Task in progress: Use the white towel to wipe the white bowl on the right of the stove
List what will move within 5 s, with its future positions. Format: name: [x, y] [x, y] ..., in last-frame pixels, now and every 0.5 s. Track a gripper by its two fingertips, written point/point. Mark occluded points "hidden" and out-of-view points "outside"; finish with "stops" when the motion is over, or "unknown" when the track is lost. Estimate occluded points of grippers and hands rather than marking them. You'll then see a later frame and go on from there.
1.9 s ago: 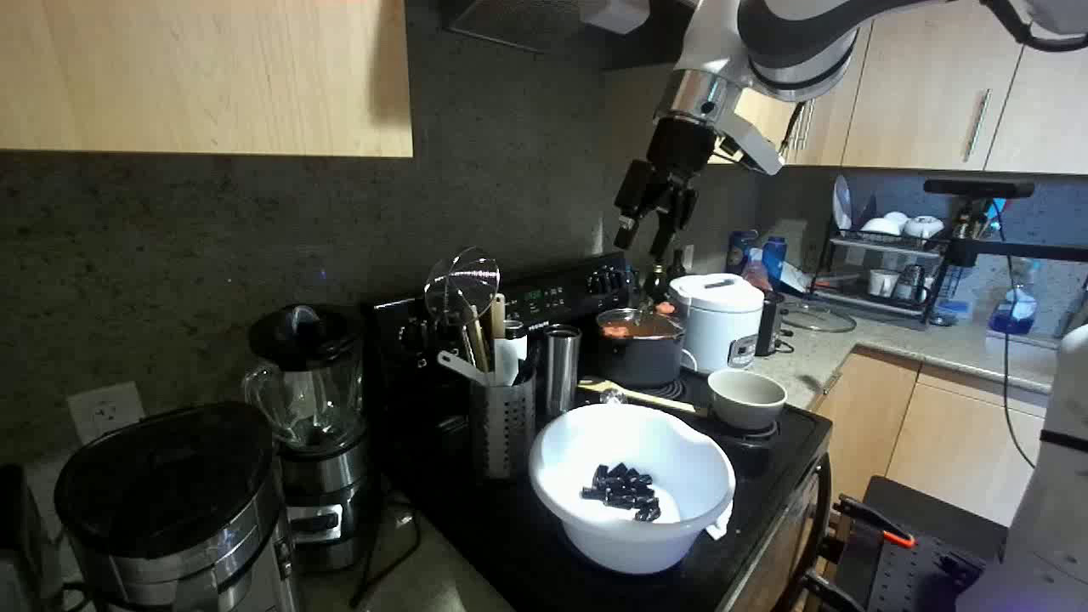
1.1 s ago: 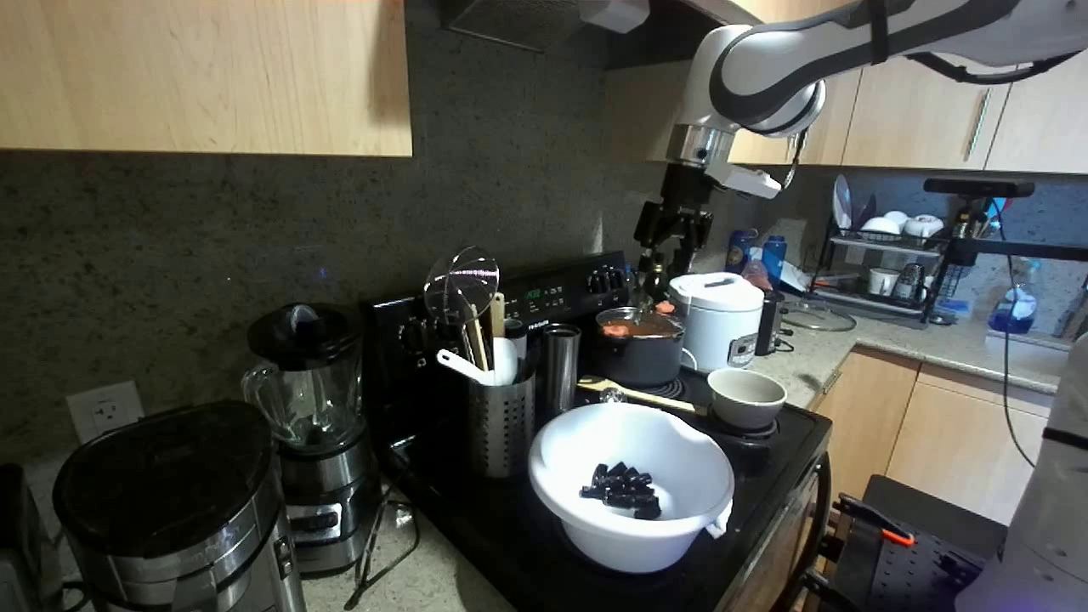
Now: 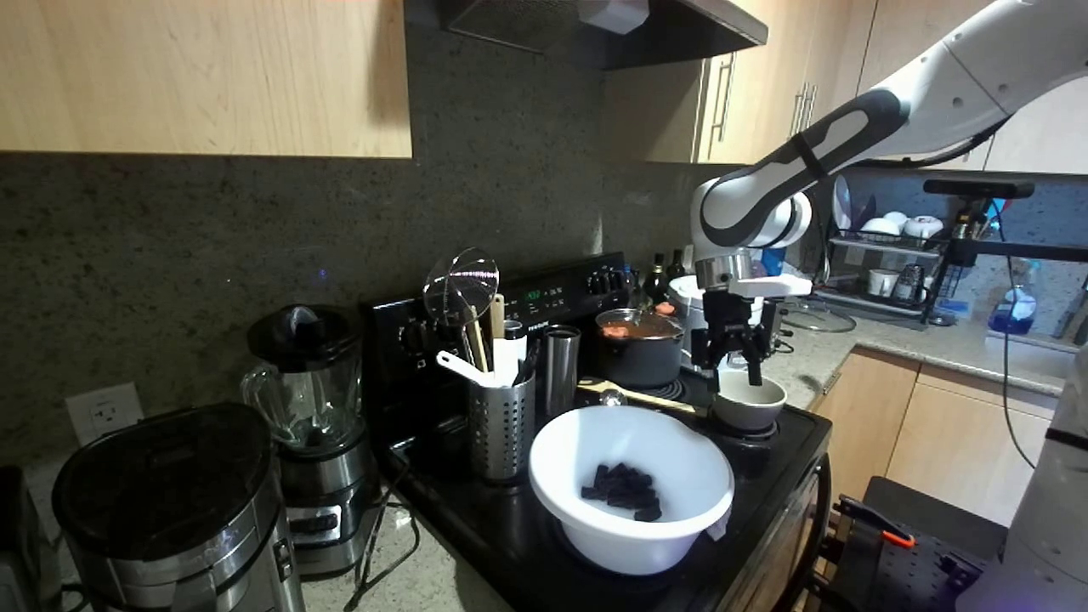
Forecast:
gripper: [753, 385]/[716, 391] [737, 413]/[704, 417] [738, 432]/[708, 436] [732, 435]/[703, 440] [722, 439]/[693, 444] [707, 443]/[690, 446] [704, 442]/[687, 445] [692, 414]/[664, 416] [695, 424]/[666, 427] [695, 439]/[675, 442] [687, 454]/[684, 454]

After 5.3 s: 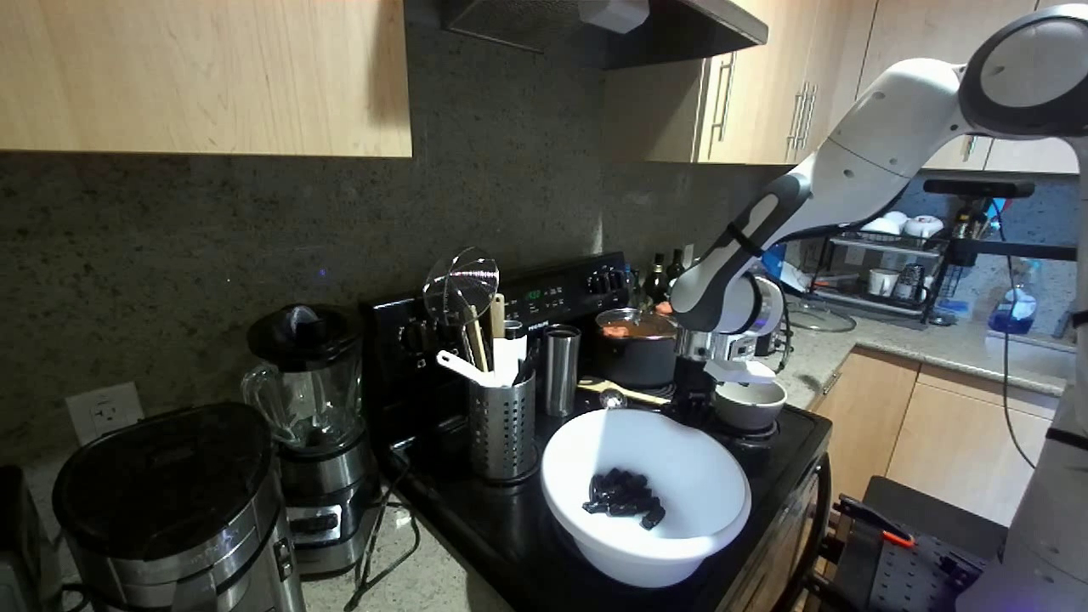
white towel: hidden hidden hidden hidden hidden hidden [688, 413] [703, 361] [704, 344] [711, 351] [719, 362]
gripper: [685, 455]/[684, 455] [674, 424]/[669, 425] [692, 436]/[667, 437] [708, 446]/[677, 449] [697, 450]/[685, 452] [691, 449]/[690, 449] [693, 384]/[693, 384] [713, 314]/[712, 314] [716, 287]/[715, 287] [724, 284]/[723, 284] [741, 305]/[740, 305]

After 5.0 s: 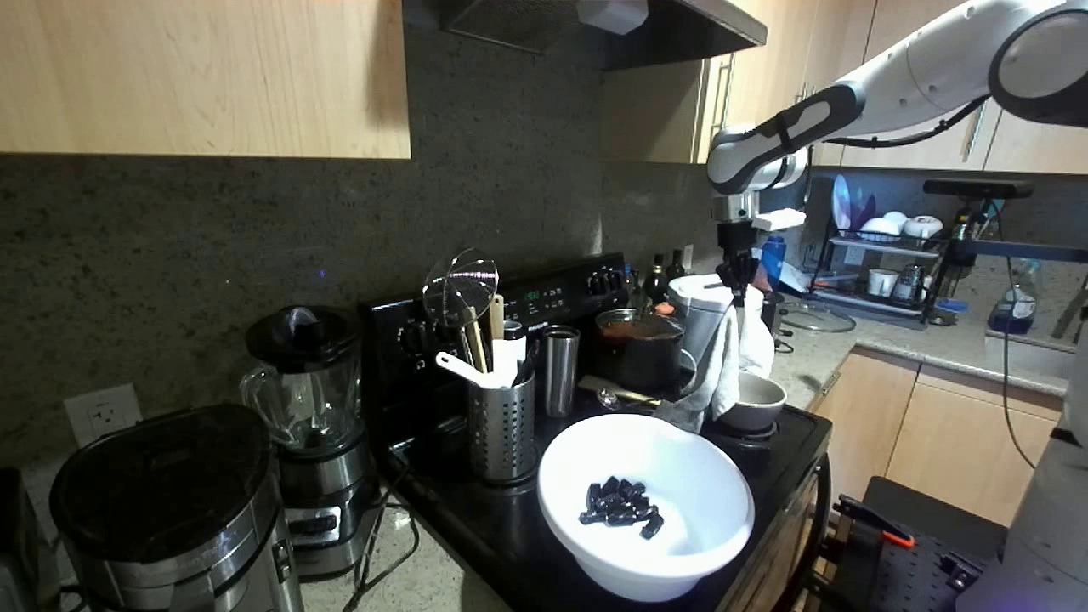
white towel: [719, 362] [717, 387] [714, 395] [710, 400] [705, 401] [703, 400] [704, 398] [708, 396] [712, 394] [719, 393] [723, 394]
gripper: [741, 305]/[740, 305] [749, 340]/[749, 341] [760, 371]/[760, 371] [774, 397]/[774, 397] [755, 400]/[755, 400] [738, 397]/[738, 397] [722, 377]/[722, 377] [734, 372]/[734, 373] [751, 373]/[751, 373] [772, 372]/[772, 372] [788, 380]/[788, 380]

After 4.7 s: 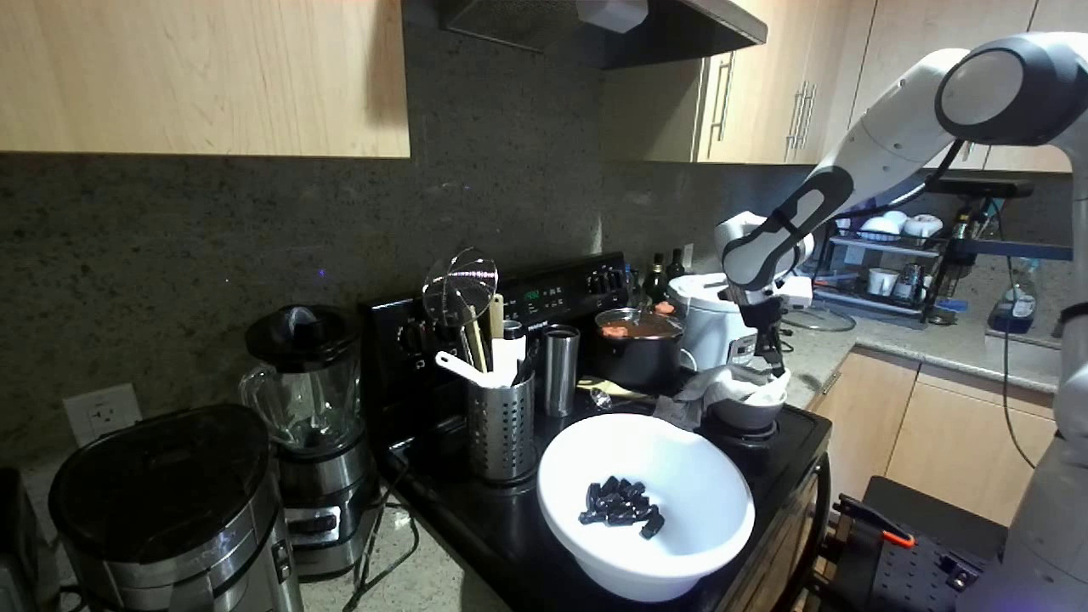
white towel: [723, 393] [722, 395] [709, 398] [705, 398] [705, 398] [710, 398] [716, 396] [709, 396] [707, 396] [717, 391] [704, 374]
gripper: [782, 375]/[782, 375] [785, 384]/[785, 384] [767, 386]/[767, 386] [744, 381]/[744, 381] [736, 381]/[736, 382] [757, 378]/[757, 379] [786, 391]/[786, 391] [768, 396]/[768, 396] [737, 369]/[737, 369] [756, 362]/[756, 362] [723, 313]/[723, 313]

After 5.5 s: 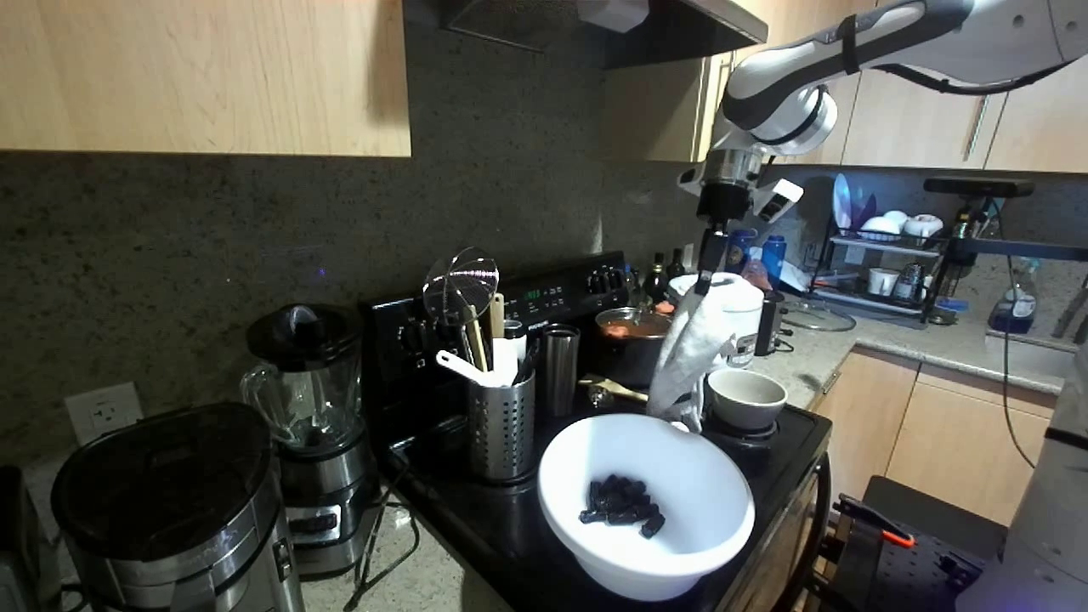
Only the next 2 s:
white towel: [690, 357] [686, 392] [688, 412] [691, 422] [692, 425]
gripper: [700, 296]/[700, 296] [684, 350]/[684, 351] [686, 371]/[688, 378] [682, 312]/[685, 320] [707, 269]/[710, 273]

